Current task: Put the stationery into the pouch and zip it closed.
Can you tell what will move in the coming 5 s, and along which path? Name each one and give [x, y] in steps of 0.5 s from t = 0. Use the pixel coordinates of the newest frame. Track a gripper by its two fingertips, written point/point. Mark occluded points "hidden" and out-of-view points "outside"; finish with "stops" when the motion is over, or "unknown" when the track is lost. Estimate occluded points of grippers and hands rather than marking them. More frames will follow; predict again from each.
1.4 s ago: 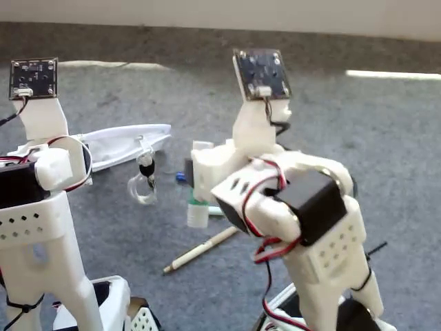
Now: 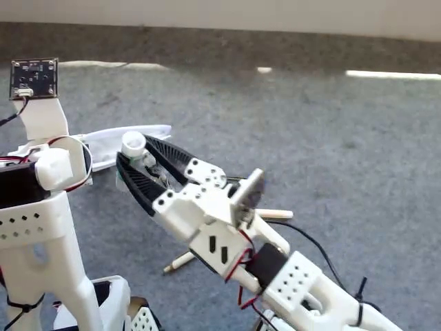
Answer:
white zip pouch: [117, 148] [117, 148] [116, 147] [116, 150] [117, 153] [116, 153] [114, 153] [106, 153] [99, 152] [92, 152] [92, 152]
green and white glue stick: [128, 162] [124, 148] [120, 134] [114, 141] [109, 157] [110, 158] [109, 158] [99, 159] [90, 159] [80, 160] [80, 160]
left gripper: [70, 164]/[74, 157] [71, 165]/[75, 158] [71, 165]/[75, 158] [71, 166]/[75, 159] [71, 166]/[75, 159] [69, 166]/[73, 159] [67, 167]/[71, 160] [59, 168]/[63, 161] [51, 169]/[55, 162] [43, 170]/[47, 163] [43, 170]/[48, 163]
right gripper: [118, 154]/[143, 137] [113, 142]/[137, 126] [108, 129]/[131, 115] [102, 137]/[126, 116] [97, 163]/[121, 130] [102, 193]/[125, 155] [141, 185]/[162, 159] [158, 186]/[176, 162] [174, 187]/[190, 165] [191, 188]/[205, 168] [193, 182]/[199, 170]

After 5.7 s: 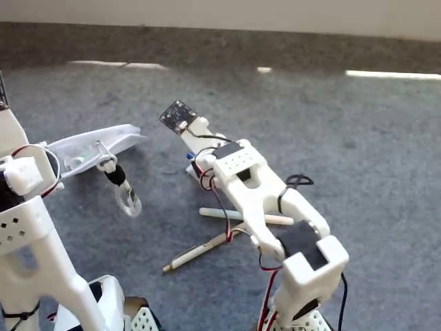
white zip pouch: [92, 152] [92, 152] [101, 151] [106, 154] stops
green and white glue stick: [80, 160] [80, 160] [95, 157] [99, 159] stops
blue and black marker: [225, 174] [223, 174] [220, 170] [219, 166] [215, 170] [210, 181] [197, 193] [187, 191] [164, 160] [126, 120] [112, 137]
left gripper: [43, 170]/[48, 163] [43, 170]/[48, 163] [56, 168]/[61, 161] [63, 170]/[67, 163] stops
right gripper: [198, 166]/[204, 159] [197, 156]/[205, 148] [198, 147]/[208, 139] [198, 142]/[210, 136] [190, 148]/[203, 141] [187, 160]/[201, 152] [177, 176]/[192, 165] [168, 175]/[185, 162] [142, 142]/[160, 129] [98, 97]/[116, 85] [82, 115]/[99, 102]

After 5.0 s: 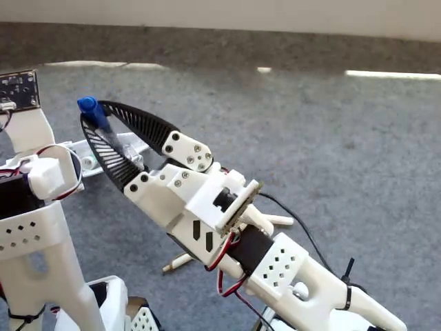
blue and black marker: [112, 137] [94, 140] [89, 141] [111, 131] [139, 120] [130, 119] [113, 120] [104, 130] [107, 148] [98, 164] [98, 164]
right gripper: [82, 115]/[99, 102] [63, 125]/[77, 112] [59, 126]/[72, 113] [86, 116]/[103, 104] [127, 96]/[149, 86] [121, 90]/[140, 83] [102, 94]/[120, 86] [90, 114]/[107, 103] [95, 143]/[110, 133] [85, 183]/[112, 143] [101, 181]/[126, 144]

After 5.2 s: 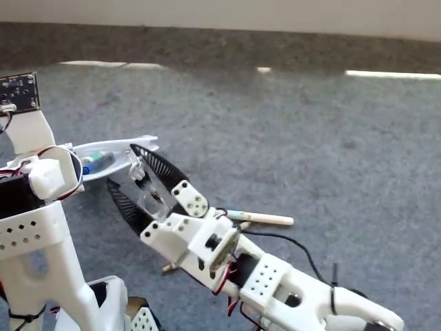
pastel blue and peach highlighter: [247, 217] [247, 217] [247, 217] [247, 217] [247, 217] hidden [248, 218] hidden [253, 186] [234, 183] [191, 193]
right gripper: [108, 180]/[131, 145] [147, 175]/[175, 156] [192, 184]/[217, 175] [203, 203]/[225, 191] [206, 221]/[224, 203] [212, 220]/[224, 202] [223, 204]/[230, 196] [237, 185]/[245, 178] [234, 166]/[244, 160] [215, 152]/[228, 148] [172, 159]/[187, 155]

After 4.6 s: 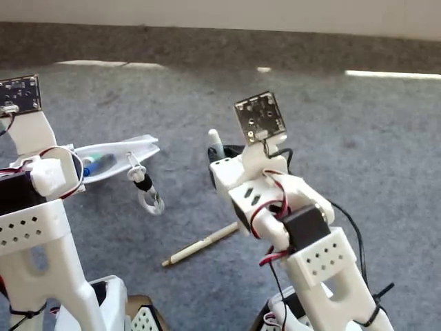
pastel blue and peach highlighter: [229, 182] [187, 183] [166, 143] [136, 139] [119, 133] [109, 140] [103, 159] [107, 162] stops
right gripper: [210, 150]/[224, 146] [170, 150]/[186, 146] [158, 116]/[178, 111] [133, 119]/[158, 109] [114, 114]/[138, 105] [95, 127]/[111, 117] [85, 165]/[92, 149] [88, 165]/[108, 132] [133, 132]/[163, 105] [164, 152]/[196, 133] [197, 186]/[229, 175]

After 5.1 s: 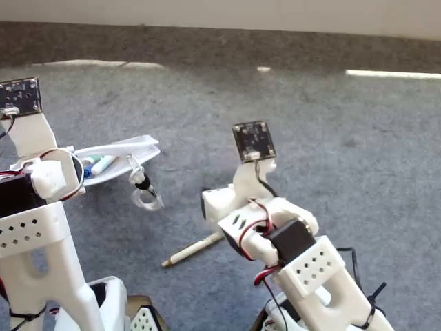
cream ballpoint pen: [205, 242] [205, 242] [205, 242] [205, 242] [219, 254] [238, 271] [249, 280] [247, 272] [241, 248] [229, 200] [226, 141]
right gripper: [205, 193]/[236, 183] [214, 209]/[245, 203] [219, 221]/[248, 219] [220, 230]/[248, 230] [226, 237]/[245, 238] [235, 247]/[245, 248] [241, 251]/[250, 250] [240, 235]/[250, 234] [236, 221]/[249, 217] [232, 177]/[247, 174] [236, 126]/[258, 128]

